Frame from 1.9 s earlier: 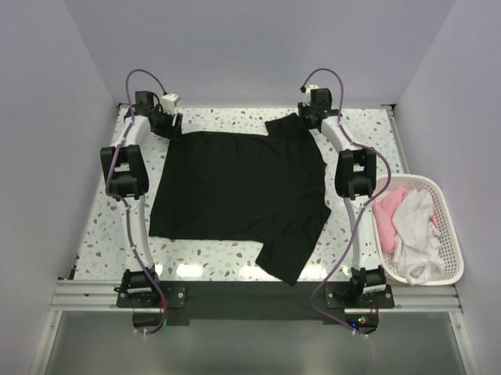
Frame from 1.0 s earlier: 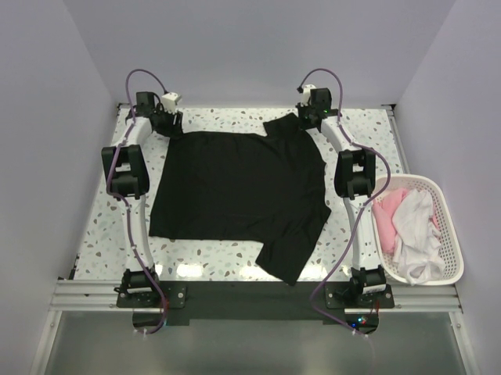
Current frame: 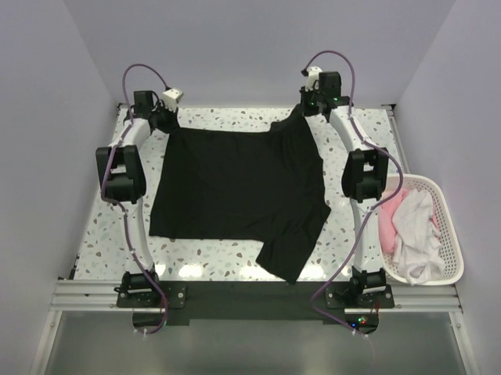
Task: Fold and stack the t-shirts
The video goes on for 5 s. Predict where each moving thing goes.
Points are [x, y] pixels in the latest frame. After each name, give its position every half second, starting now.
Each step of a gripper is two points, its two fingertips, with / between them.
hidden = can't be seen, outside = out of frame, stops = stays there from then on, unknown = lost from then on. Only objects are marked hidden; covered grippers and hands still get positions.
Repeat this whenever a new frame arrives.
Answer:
black t-shirt: [246, 191] [246, 192] [246, 194] [246, 198] [246, 202] stops
robot's left gripper: [179, 126]/[179, 126] [177, 128]/[177, 128] [174, 131]/[174, 131] [173, 136]/[173, 136] [173, 148]/[173, 148] [173, 162]/[173, 164] [170, 162]/[171, 166] [184, 152]/[186, 157] stops
robot's right gripper: [300, 111]/[300, 111] [303, 123]/[303, 123] [307, 131]/[307, 131] [310, 141]/[310, 141] [309, 161]/[309, 161] [307, 177]/[307, 177] [304, 171]/[309, 168] [301, 173]/[307, 171] [303, 174]/[311, 172] [306, 170]/[313, 168] [311, 168]/[318, 165]

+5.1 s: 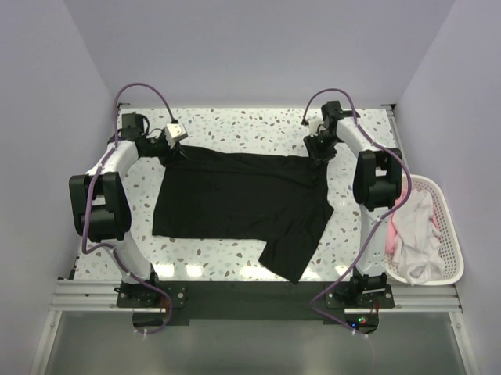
robot's left gripper: [185, 153]/[186, 157] [184, 152]/[186, 156] [184, 152]/[186, 156] [184, 151]/[186, 155] [184, 153]/[186, 156] [184, 152]/[186, 156] [184, 154]/[187, 158] [182, 158]/[185, 162] [176, 155]/[180, 159] [172, 147]/[177, 149] [173, 154]/[178, 156]
robot's right gripper: [312, 168]/[318, 166] [312, 171]/[319, 168] [314, 172]/[317, 171] [314, 171]/[318, 170] [313, 172]/[318, 171] [312, 172]/[312, 172] [301, 195]/[301, 195] [303, 203]/[305, 195] [285, 183]/[292, 178] [288, 183]/[290, 182] [289, 183]/[289, 183]

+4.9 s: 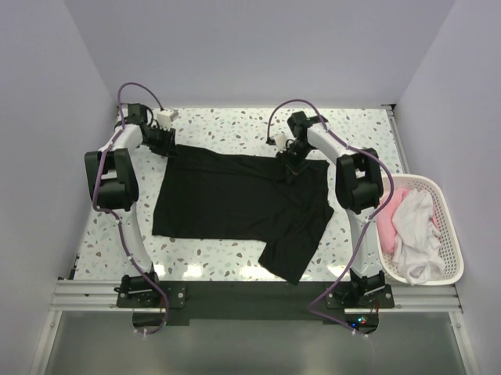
black t-shirt: [247, 204] [247, 204] [247, 204] [247, 205] [247, 205] [247, 205] [248, 204] [249, 199] [247, 190] [247, 186] [247, 186]
robot's left gripper: [173, 154]/[178, 155] [175, 158]/[176, 158] [172, 163]/[172, 163] [168, 167]/[168, 167] [168, 170]/[170, 170] [170, 167]/[172, 167] [180, 163]/[182, 164] [179, 166]/[181, 166] [176, 154]/[178, 155] [150, 102]/[169, 114] [159, 121]/[180, 139]
robot's right gripper: [289, 183]/[289, 183] [289, 184]/[289, 184] [289, 184]/[289, 184] [290, 184]/[290, 184] [281, 191]/[281, 191] [276, 194]/[280, 191] [302, 176]/[307, 173] [304, 171]/[309, 167] [299, 156]/[308, 148] [295, 122]/[317, 108] [297, 144]/[319, 129]

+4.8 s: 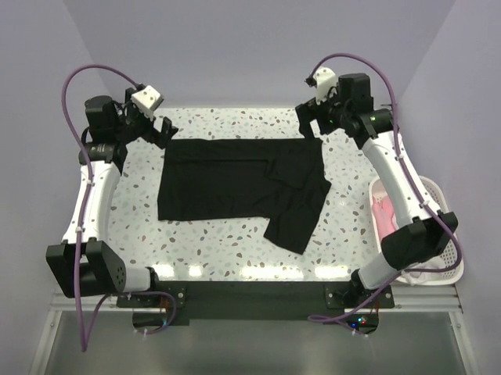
robot's left gripper: [155, 109]/[177, 128] [164, 159]/[180, 183] [170, 208]/[176, 226] [158, 205]/[165, 220] [156, 205]/[161, 219] [163, 206]/[164, 216] [169, 213]/[169, 222] [168, 212]/[168, 222] [167, 213]/[166, 222] [167, 222]/[167, 222] [163, 225]/[163, 225]
robot's right gripper: [301, 130]/[325, 115] [303, 189]/[319, 170] [314, 230]/[317, 219] [310, 227]/[311, 219] [309, 232]/[310, 226] [309, 231]/[310, 227] [309, 236]/[310, 229] [309, 236]/[310, 229] [308, 232]/[309, 230] [311, 234]/[311, 234] [313, 234]/[313, 234]

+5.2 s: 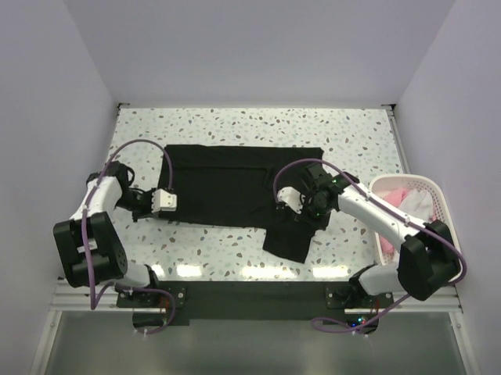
black t-shirt: [247, 193] [247, 192] [247, 193] [247, 191] [244, 183] [243, 177] stops
robot's left gripper: [159, 216]/[159, 216] [160, 209]/[160, 209] [161, 215]/[161, 215] [161, 212]/[161, 212] [159, 191]/[159, 191] [158, 183]/[158, 183] [166, 176]/[166, 176] [166, 172]/[166, 172] [168, 171]/[168, 171] [159, 166]/[164, 173] [154, 184]/[163, 191]
robot's right gripper: [313, 229]/[313, 229] [309, 230]/[311, 220] [308, 240]/[309, 234] [307, 227]/[307, 227] [309, 203]/[309, 203] [307, 188]/[307, 188] [308, 181]/[308, 181] [308, 176]/[308, 176] [309, 173]/[309, 173] [315, 177]/[319, 171] [319, 199]/[325, 196]

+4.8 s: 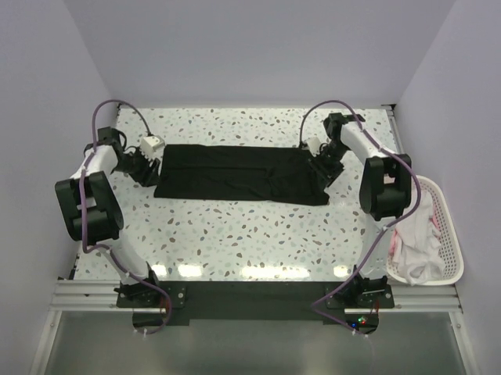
robot's left gripper: [154, 175]/[161, 183] [154, 188]/[163, 194] [157, 195]/[157, 195] [160, 178]/[166, 184] [260, 187]/[266, 195] [274, 200]/[282, 204] [275, 199]/[283, 202] [272, 198]/[281, 199] [275, 200]/[281, 201] [279, 197]/[280, 197] [276, 196]/[283, 197]
robot's right gripper: [320, 191]/[326, 187] [319, 199]/[325, 196] [324, 199]/[324, 199] [323, 196]/[328, 194] [312, 195]/[317, 194] [310, 198]/[316, 198] [309, 198]/[315, 198] [312, 199]/[312, 199] [309, 196]/[309, 196] [309, 195]/[311, 195] [309, 194]/[314, 195]

